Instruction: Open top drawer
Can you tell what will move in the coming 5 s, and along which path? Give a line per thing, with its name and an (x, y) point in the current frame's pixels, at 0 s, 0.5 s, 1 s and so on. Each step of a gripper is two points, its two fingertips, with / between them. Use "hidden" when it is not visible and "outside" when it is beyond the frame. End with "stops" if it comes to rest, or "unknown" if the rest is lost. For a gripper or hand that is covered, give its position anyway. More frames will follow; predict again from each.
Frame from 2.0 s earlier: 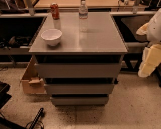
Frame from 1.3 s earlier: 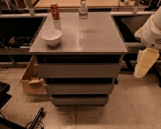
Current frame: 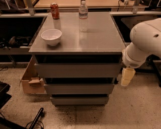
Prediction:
grey top drawer: (78, 67) (78, 67) (78, 67) (78, 67) (78, 67) (78, 68) (78, 71) (78, 73) stops
robot gripper: (124, 85)/(123, 83) (119, 86)/(118, 83) (115, 87)/(114, 84) (111, 87)/(110, 84) (110, 85)/(109, 81) (110, 82)/(109, 78) (113, 80)/(112, 76) (114, 83)/(113, 79) (113, 81)/(112, 78) (113, 83)/(112, 79) (113, 89)/(112, 85)

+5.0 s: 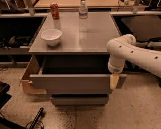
grey top drawer: (78, 73) (78, 73) (78, 73) (78, 76) (78, 80) (78, 83) (78, 83) (78, 86) (78, 88) (78, 90) (78, 91)
robot gripper: (113, 89)/(112, 85) (113, 93)/(112, 89) (113, 98)/(112, 94) (114, 96)/(113, 92) (115, 98)/(114, 93) (116, 100)/(115, 96) (117, 102)/(116, 98) (117, 108)/(116, 104) (118, 112)/(117, 108) (122, 117)/(121, 113) (126, 121)/(124, 117)

